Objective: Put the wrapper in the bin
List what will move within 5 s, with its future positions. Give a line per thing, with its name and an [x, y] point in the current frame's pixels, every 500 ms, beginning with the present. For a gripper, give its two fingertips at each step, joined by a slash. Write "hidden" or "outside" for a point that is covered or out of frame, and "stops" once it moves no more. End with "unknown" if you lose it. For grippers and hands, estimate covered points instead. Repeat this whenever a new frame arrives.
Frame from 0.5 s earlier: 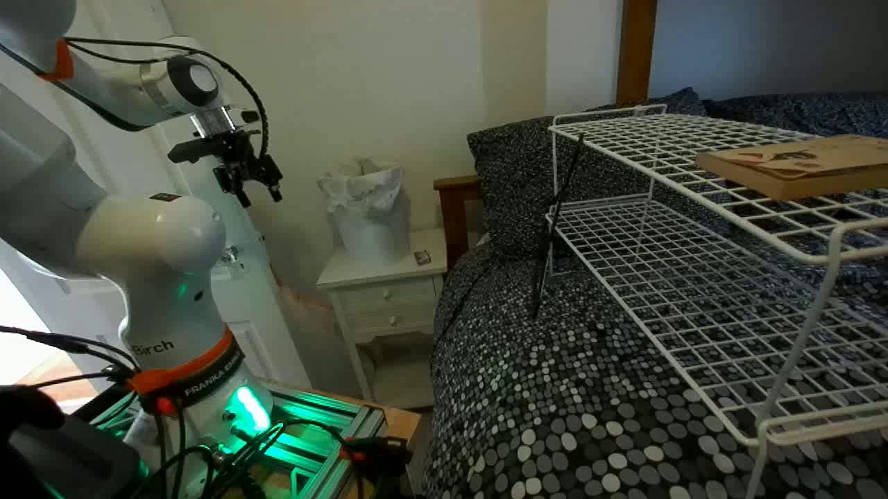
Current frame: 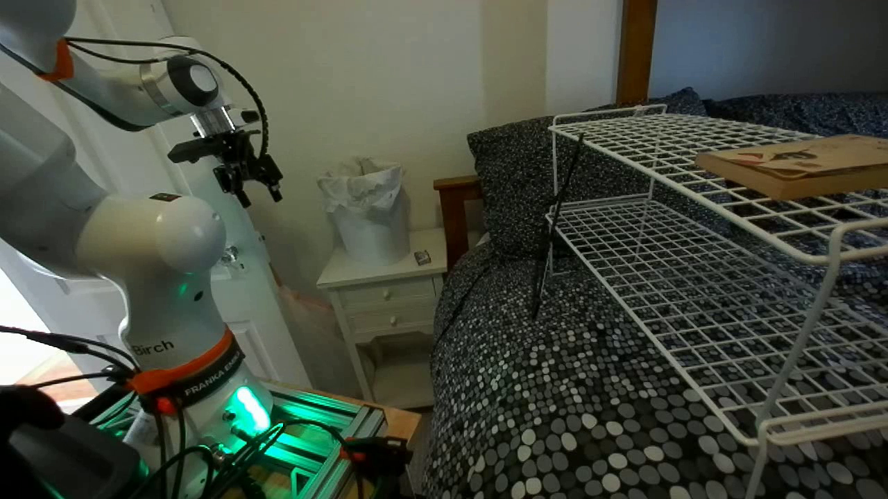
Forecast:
gripper: [280, 200]/[251, 206] [300, 195]/[269, 202] [359, 191]/[322, 198] [405, 202]/[369, 210] [417, 219]/[383, 226] [418, 216]/[383, 224] [409, 221]/[375, 227] [422, 241]/[391, 247] [431, 249]/[402, 256] [434, 251]/[407, 258] [431, 259]/[415, 264]

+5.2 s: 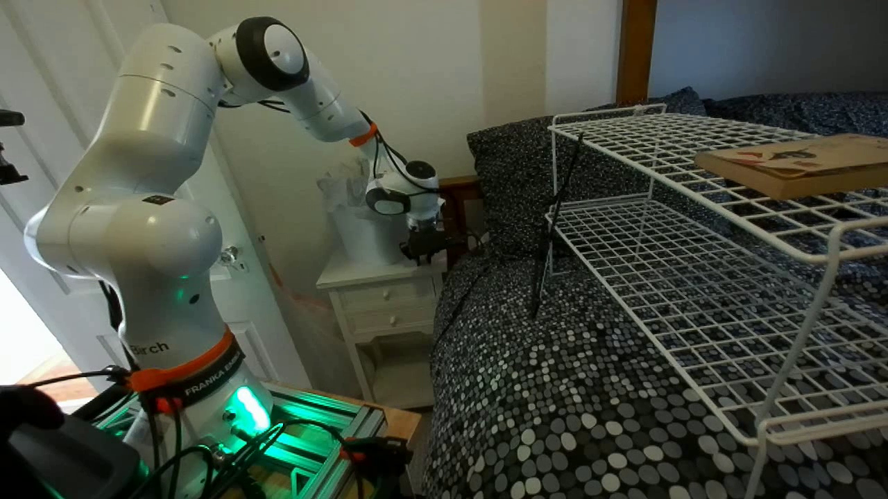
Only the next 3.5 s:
small wrapper: [422, 258] [423, 258] [418, 244] [403, 201] [378, 180] [354, 161] [358, 164] [361, 166]
gripper: [428, 262]/[418, 265] [422, 262]/[422, 262] [417, 249]/[417, 249] [403, 207]/[403, 207] [379, 164]/[379, 164] [351, 162]/[351, 162] [353, 166]/[351, 166] [369, 161]/[349, 164]

